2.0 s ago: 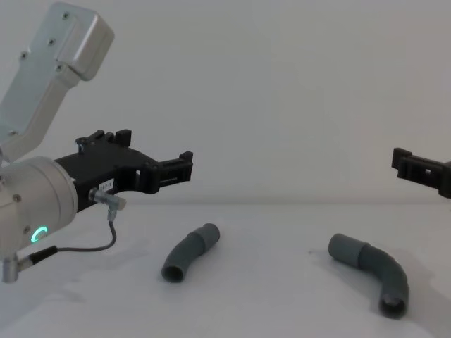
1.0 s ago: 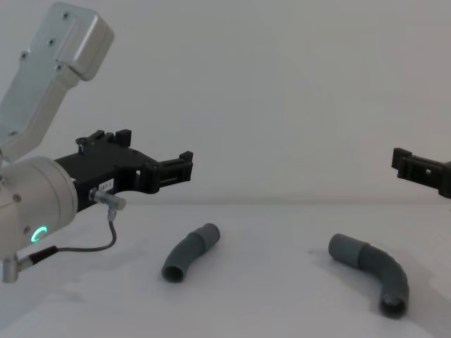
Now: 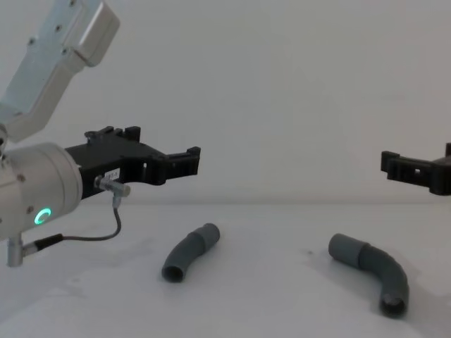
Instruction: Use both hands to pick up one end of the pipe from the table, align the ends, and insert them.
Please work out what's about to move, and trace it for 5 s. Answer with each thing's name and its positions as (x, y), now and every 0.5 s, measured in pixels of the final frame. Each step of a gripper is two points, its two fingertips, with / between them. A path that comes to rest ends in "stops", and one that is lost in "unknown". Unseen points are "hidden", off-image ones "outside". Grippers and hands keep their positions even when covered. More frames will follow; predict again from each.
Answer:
robot's left gripper: (138, 132)/(195, 154) (157, 154)/(211, 173) (163, 189)/(215, 207) (159, 205)/(210, 222) (167, 219)/(217, 237) (176, 225)/(225, 243) (174, 232)/(223, 249) (174, 236)/(223, 253) (180, 239)/(223, 254) (192, 244)/(212, 251) (193, 245)/(211, 251)
robot's right gripper: (384, 157)/(446, 145) (367, 173)/(429, 156) (356, 202)/(418, 186) (342, 227)/(402, 213) (336, 245)/(396, 231) (336, 256)/(396, 244) (336, 263)/(396, 251) (339, 268)/(399, 256) (344, 270)/(395, 260) (361, 268)/(381, 264) (366, 267)/(378, 265)

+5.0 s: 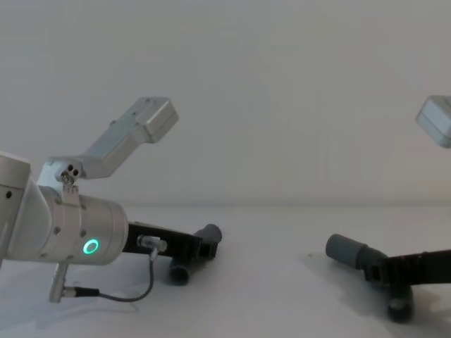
gray hose with white connector: (195, 252) (193, 248) (187, 218) (199, 185) (211, 160) (220, 146) (225, 137) stops
gray hose with wide socket: (376, 270) (380, 251) (388, 209) (398, 174) (402, 152) (400, 151) (396, 151) (387, 139) (376, 140) (370, 148) (373, 151)
robot's left gripper: (193, 245)/(211, 251) (192, 239)/(210, 246) (196, 203)/(212, 214) (209, 169)/(222, 185) (224, 145)/(233, 166) (235, 129)/(239, 155) (244, 120)/(243, 148) (248, 120)/(245, 149) stops
robot's right gripper: (366, 267)/(378, 265) (368, 249)/(379, 246) (374, 208)/(385, 204) (385, 169)/(396, 162) (390, 152)/(399, 141) (392, 154)/(398, 139) (390, 155)/(395, 140) (381, 135)/(387, 122) (367, 147)/(373, 133) (361, 153)/(367, 140) (364, 156)/(369, 142)

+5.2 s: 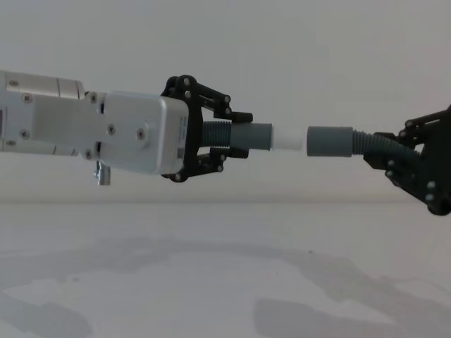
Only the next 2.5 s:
gray hose with wide socket: (375, 152) (376, 150) (370, 147) (360, 140) (353, 136) (351, 134)
robot's right gripper: (367, 156)/(372, 142) (369, 152)/(374, 138) (363, 153)/(369, 139) (351, 140)/(356, 126) (345, 135)/(351, 121) (343, 134)/(349, 120)

